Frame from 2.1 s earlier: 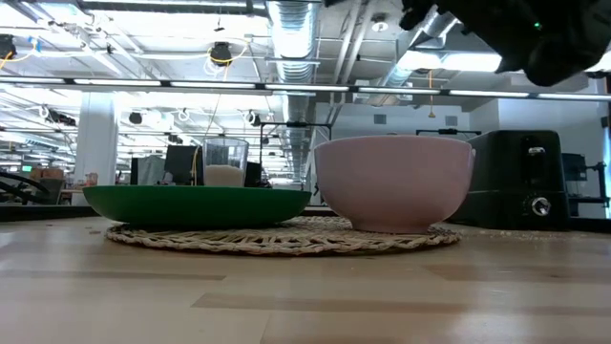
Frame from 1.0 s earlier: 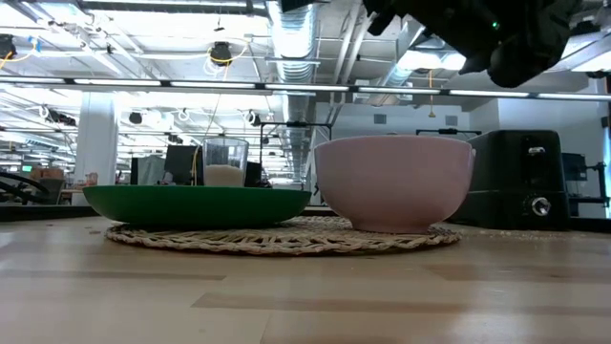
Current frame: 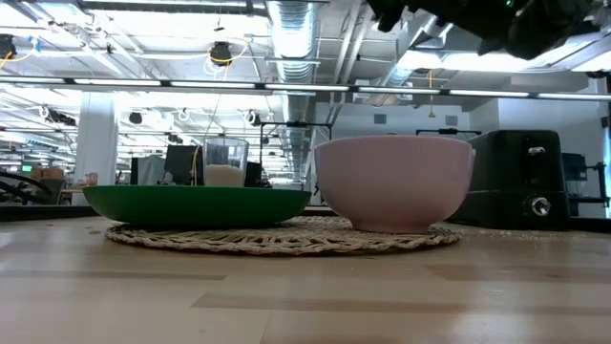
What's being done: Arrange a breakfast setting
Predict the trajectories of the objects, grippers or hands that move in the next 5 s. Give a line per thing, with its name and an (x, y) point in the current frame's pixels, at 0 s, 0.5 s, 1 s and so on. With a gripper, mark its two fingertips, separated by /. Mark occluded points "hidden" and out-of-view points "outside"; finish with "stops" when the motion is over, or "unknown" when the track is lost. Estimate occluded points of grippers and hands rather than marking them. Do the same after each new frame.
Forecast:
blue cereal box: hidden hidden (210, 8) (183, 19) (166, 58) (148, 97) (134, 128) (134, 130) (136, 130) stops
robot's left gripper: outside outside outside (156, 15)/(171, 11) (138, 73)/(155, 76) (122, 128)/(141, 130) (111, 151)/(132, 153) (106, 155)/(136, 160) (103, 153)/(135, 158) (103, 159)/(130, 160) (136, 116)/(143, 82)
robot's right gripper: outside outside outside outside outside/(403, 7) outside outside outside outside outside outside/(414, 1)

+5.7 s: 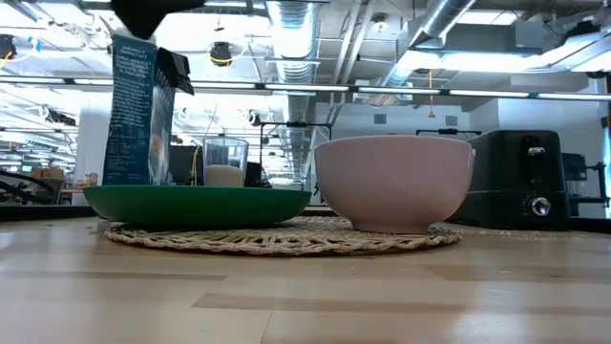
robot's left gripper: outside outside outside outside outside outside outside outside outside outside (222, 41)/outside
robot's right gripper: outside outside outside outside outside outside outside outside outside outside (424, 20)/(419, 48)

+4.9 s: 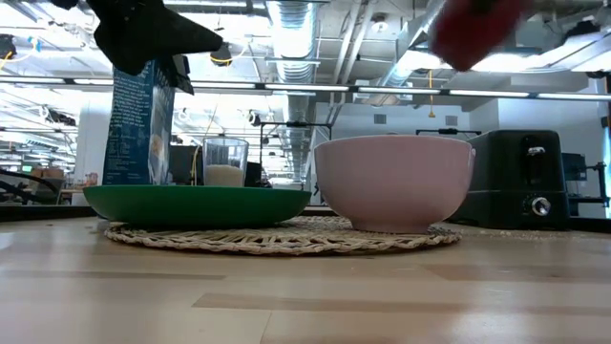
red apple: (476, 23) (417, 58) (357, 94) (310, 130) (312, 167) (314, 197) stops
robot's left gripper: (220, 37)/outside (206, 25)/outside (175, 91)/(137, 44) (182, 107)/(138, 71) (176, 124)/(127, 93) (176, 124)/(129, 94) (175, 126)/(128, 96) (175, 126)/(128, 95) (176, 126)/(130, 94) (185, 129)/(150, 100) (185, 129)/(151, 100)
robot's right gripper: (464, 18)/(451, 50) (361, 41)/(366, 58) (326, 72)/(336, 82) (297, 144)/(308, 149) (311, 197)/(322, 201) (309, 198)/(321, 204) (309, 186)/(321, 193) (320, 117)/(330, 131) (395, 81)/(406, 93) (460, 95)/(484, 102) (468, 129)/(490, 130)

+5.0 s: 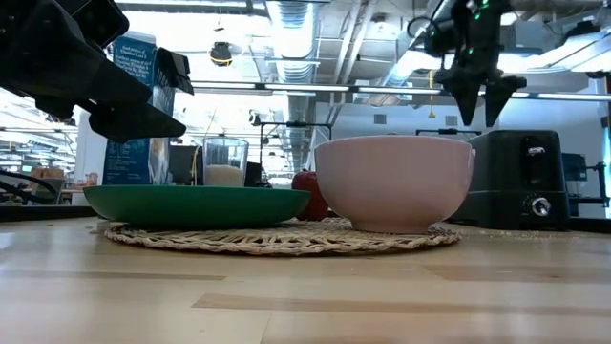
brown bagel: hidden hidden hidden hidden hidden hidden hidden (467, 116) (413, 91) (345, 61) (284, 47)
robot's left gripper: (185, 129)/(151, 100) (185, 129)/(151, 101) (185, 130)/(151, 102) (185, 130)/(151, 102) (185, 131)/(151, 104) (185, 131)/(151, 104) (185, 131)/(151, 104) (185, 131)/(151, 104) (184, 119)/(147, 86) (165, 55)/outside outside
robot's right gripper: (468, 129)/(490, 130) (474, 139)/(496, 138) (477, 139)/(493, 138) (482, 148)/(497, 147) (479, 149)/(492, 149) (483, 149)/(488, 149) (484, 142)/(488, 142) (474, 108)/(478, 108) (430, 74)/(433, 75) (366, 17)/(368, 19) (297, 38)/(298, 40)

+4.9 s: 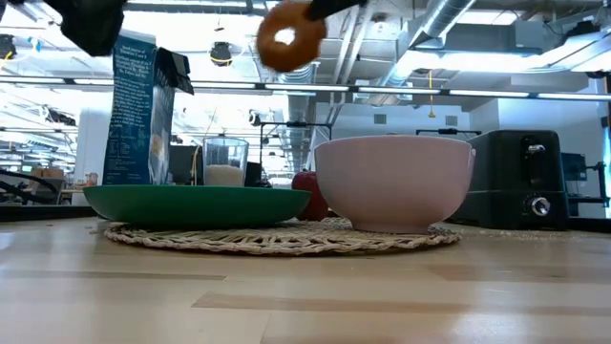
brown bagel: (290, 36) (260, 92) (230, 148) (212, 182) hidden hidden hidden hidden hidden hidden hidden
robot's left gripper: outside outside outside outside outside outside (159, 6)/outside (161, 12)/outside (168, 21)/outside (168, 22)/outside (182, 42)/outside
robot's right gripper: (310, 20)/(311, 23) (249, 106)/(250, 104) (225, 166)/(226, 162) (229, 177)/(230, 172) (219, 191)/(224, 178) (228, 86)/(231, 83) (340, 10)/(334, 18) (394, 41)/(392, 47) (410, 97)/(414, 99) (398, 128)/(403, 133) (393, 130)/(401, 140)

